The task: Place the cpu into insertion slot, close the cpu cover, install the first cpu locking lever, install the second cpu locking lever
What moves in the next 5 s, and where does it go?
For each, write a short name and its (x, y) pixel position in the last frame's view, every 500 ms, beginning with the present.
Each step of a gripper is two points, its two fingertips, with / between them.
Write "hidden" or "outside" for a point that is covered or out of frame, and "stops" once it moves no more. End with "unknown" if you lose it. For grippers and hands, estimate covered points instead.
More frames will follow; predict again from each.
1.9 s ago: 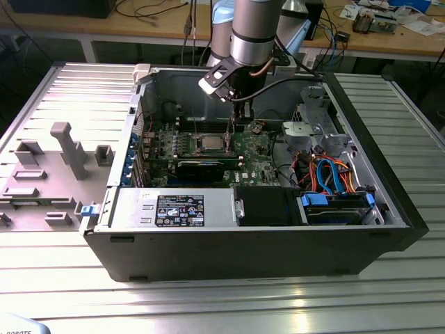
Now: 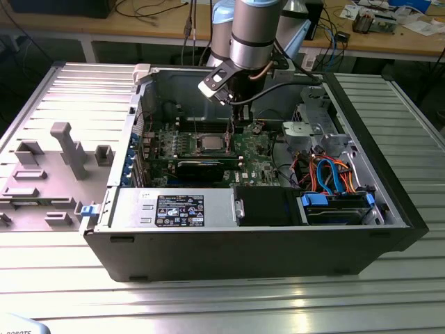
metal CPU cover frame: (229, 133) (229, 133) (228, 133) (228, 133) (228, 133) (222, 137) (213, 143) stops
gripper: (237, 132)/(237, 132) (236, 132)/(236, 132) (236, 132)/(236, 131) (235, 132)/(235, 132) (235, 132)/(235, 132) (234, 132)/(234, 132) (233, 132)/(233, 132) (233, 132)/(233, 132) (232, 132)/(232, 132) (230, 132)/(230, 132) (225, 133)/(225, 133)

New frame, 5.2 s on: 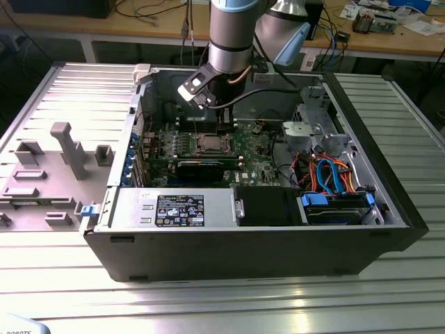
gripper: (221, 134)/(221, 134) (215, 136)/(215, 136) (215, 137)/(215, 137) (215, 137)/(215, 137) (213, 137)/(213, 136) (205, 137)/(205, 137) (201, 138)/(201, 138) stops

